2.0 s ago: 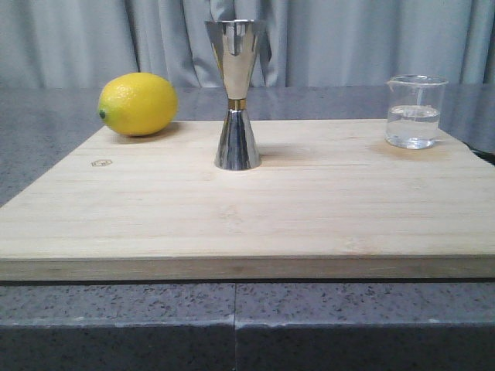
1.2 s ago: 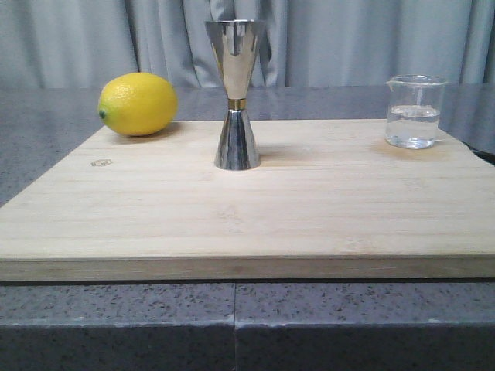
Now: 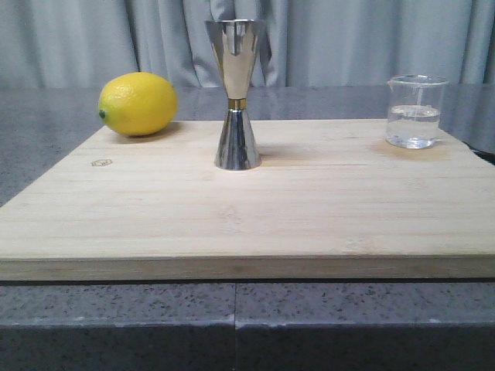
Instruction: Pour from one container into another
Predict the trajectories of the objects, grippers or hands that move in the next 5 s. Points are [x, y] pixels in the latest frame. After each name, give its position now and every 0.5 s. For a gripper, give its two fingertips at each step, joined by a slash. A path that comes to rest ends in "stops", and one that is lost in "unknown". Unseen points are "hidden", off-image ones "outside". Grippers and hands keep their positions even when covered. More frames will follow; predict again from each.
robot's left gripper: outside outside outside outside outside outside [34, 3]/outside [106, 30]/[109, 12] [172, 56]/[182, 55] [250, 97]/[264, 103] [270, 116]/[282, 122]

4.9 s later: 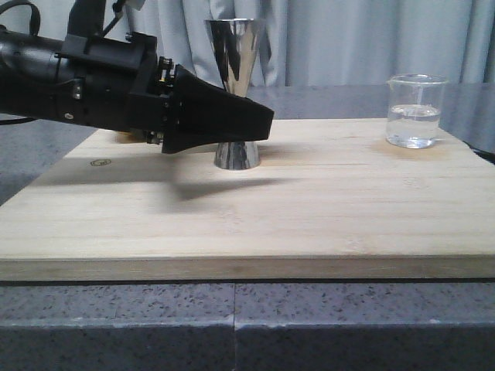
steel double-cone jigger: [237, 94] [239, 95] [241, 95] [244, 79] stops
robot's left gripper: [270, 114]/[283, 122] [273, 116]/[279, 119] [275, 111]/[279, 113] [279, 94]/[283, 96] stops
robot's right gripper: outside outside outside outside outside outside [465, 12]/outside [422, 66]/[487, 55] [406, 103]/[469, 95] [390, 121]/[449, 115] [394, 116]/[439, 111]

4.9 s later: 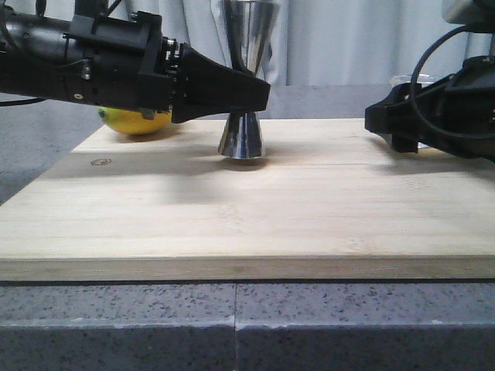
small glass beaker: [415, 111] [412, 110] [405, 101] [372, 46] [331, 9] hidden hidden hidden hidden hidden hidden
robot's right gripper: [393, 119]/[440, 114] [398, 114]/[434, 110] [396, 112]/[431, 106] [366, 51]/[398, 38] [330, 7]/outside [308, 5]/outside [305, 8]/outside [306, 6]/outside [309, 7]/outside [311, 9]/outside outside

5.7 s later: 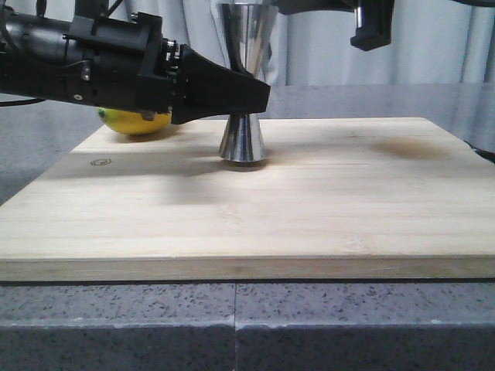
small glass beaker: hidden hidden hidden hidden hidden hidden hidden hidden hidden [398, 88] [400, 101]
robot's right gripper: outside [315, 4]/outside outside outside outside outside outside outside [415, 36]/[443, 28] [393, 96]/[419, 88] [396, 113]/[422, 106]

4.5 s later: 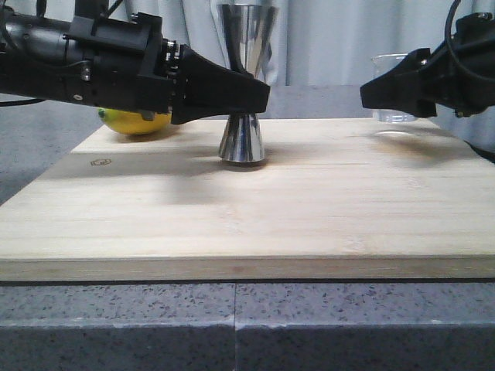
small glass beaker: [398, 88] [400, 101] [402, 107] stops
robot's right gripper: [393, 96]/[419, 88] [396, 113]/[422, 106] [388, 105]/[426, 95] [441, 14]/[489, 7] outside [454, 8]/outside outside outside stops

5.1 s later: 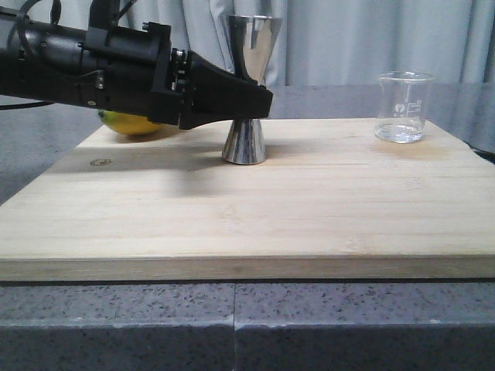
robot's left gripper: [283, 100]/[287, 103] [283, 100]/[287, 104] [282, 95]/[290, 102] [273, 99]/[288, 105] [241, 81]/[255, 89] [106, 1]/[122, 5] outside outside stops

